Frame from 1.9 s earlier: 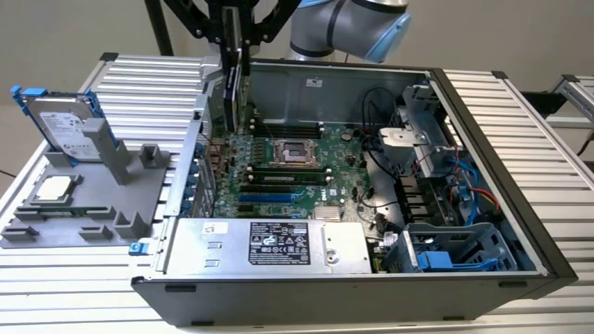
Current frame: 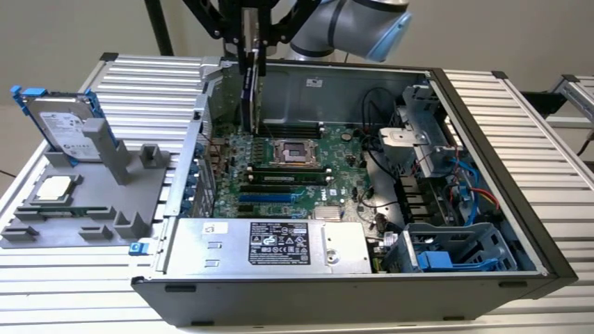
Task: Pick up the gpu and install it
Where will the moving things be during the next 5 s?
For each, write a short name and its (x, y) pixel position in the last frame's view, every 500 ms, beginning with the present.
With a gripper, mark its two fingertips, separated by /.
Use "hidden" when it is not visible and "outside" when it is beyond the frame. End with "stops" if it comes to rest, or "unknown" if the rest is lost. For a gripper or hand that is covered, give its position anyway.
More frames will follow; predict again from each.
black graphics card: (251, 80) (257, 80) (263, 80) (268, 80) (273, 80) (275, 80) (276, 80) (276, 80) (277, 80) (281, 80) (285, 80)
gripper: (257, 72)/(257, 72) (262, 72)/(262, 72) (268, 73)/(268, 73) (273, 73)/(273, 73) (278, 73)/(278, 73) (279, 73)/(279, 73) (280, 73)/(280, 73) (280, 73)/(280, 73) (281, 73)/(281, 73) (285, 73)/(285, 73) (289, 73)/(289, 73)

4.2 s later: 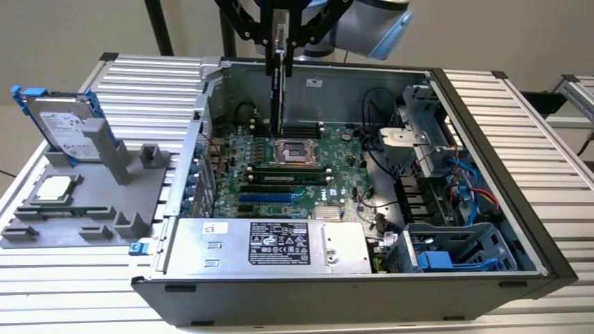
black graphics card: (278, 80) (282, 80) (288, 80) (295, 80) stops
gripper: (282, 73)/(282, 73) (286, 73)/(286, 73) (291, 73)/(291, 73) (297, 74)/(297, 74) stops

